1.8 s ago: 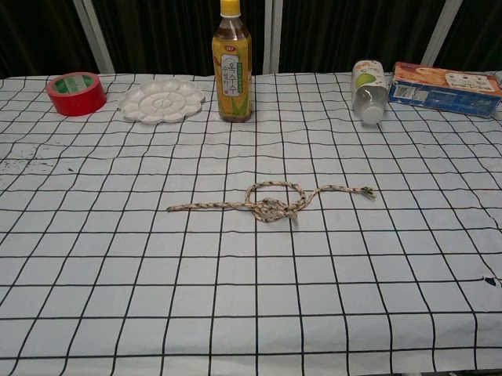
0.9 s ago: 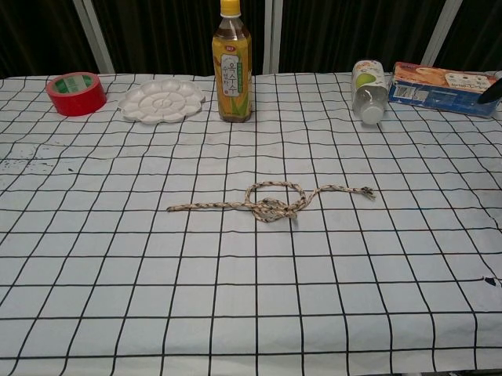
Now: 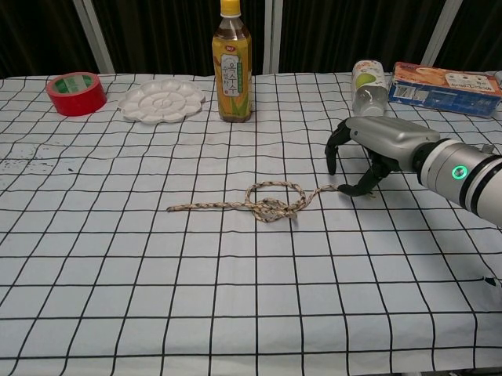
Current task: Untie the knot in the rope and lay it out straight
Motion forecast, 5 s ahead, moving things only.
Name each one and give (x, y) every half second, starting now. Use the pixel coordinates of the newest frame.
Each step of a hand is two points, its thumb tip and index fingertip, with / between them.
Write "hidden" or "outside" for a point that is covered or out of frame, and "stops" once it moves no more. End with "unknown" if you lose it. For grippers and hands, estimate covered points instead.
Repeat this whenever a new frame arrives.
beige braided rope: (273, 202) (273, 202) (273, 202) (273, 201) (273, 201) (273, 201) (273, 199) (276, 192) stops
left robot hand: outside outside outside outside outside outside outside (7, 133)/(45, 81) (142, 193)/(162, 164) (169, 202)/(182, 181) (191, 211)/(197, 197)
right robot hand: (338, 188)/(333, 175) (337, 191)/(335, 183) (338, 190)/(335, 184) (337, 190)/(331, 183) (338, 190)/(331, 183) (340, 189)/(336, 185) (343, 183)/(339, 179) (348, 153)/(344, 150) (347, 152)/(343, 150) (347, 155)/(343, 152) (347, 157)/(344, 154)

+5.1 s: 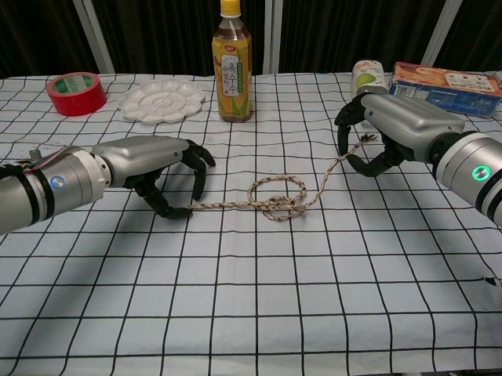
beige braided rope: (277, 193) (277, 193) (277, 194) (278, 194) (278, 186) (276, 176) (270, 176) (265, 177) (264, 182) (268, 187) (271, 188)
left robot hand: (191, 211)/(196, 200) (195, 210)/(198, 201) (197, 208)/(198, 204) (198, 208)/(198, 204) (177, 188)/(177, 183) (104, 162)/(104, 157) (63, 160)/(63, 155) (51, 164)/(51, 160) (48, 170)/(48, 166) (50, 180)/(60, 166) outside
right robot hand: (347, 157)/(344, 154) (346, 160)/(342, 157) (344, 162)/(341, 160) (345, 162)/(342, 160) (369, 152)/(365, 149) (440, 135)/(435, 133) (484, 136)/(480, 132) (498, 149)/(495, 145) (497, 164)/(493, 160) (488, 180)/(480, 160) outside

